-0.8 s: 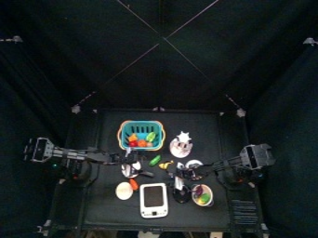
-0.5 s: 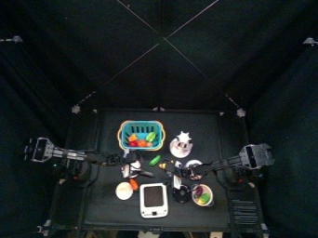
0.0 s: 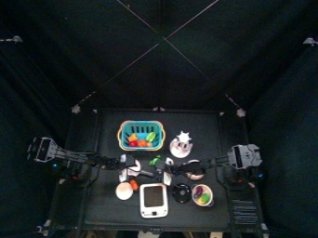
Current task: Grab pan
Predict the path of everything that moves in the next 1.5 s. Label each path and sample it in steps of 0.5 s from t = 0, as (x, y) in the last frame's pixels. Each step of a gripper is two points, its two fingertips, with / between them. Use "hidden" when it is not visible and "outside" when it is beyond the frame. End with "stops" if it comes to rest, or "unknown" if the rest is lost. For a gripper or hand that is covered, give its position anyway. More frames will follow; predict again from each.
robot's left gripper: (138, 167)/(138, 179) (135, 168)/(135, 179) (130, 166)/(130, 178) (128, 166)/(128, 177)
robot's right gripper: (155, 180)/(156, 169) (148, 179)/(150, 168) (141, 177)/(143, 168) (143, 175)/(144, 168)

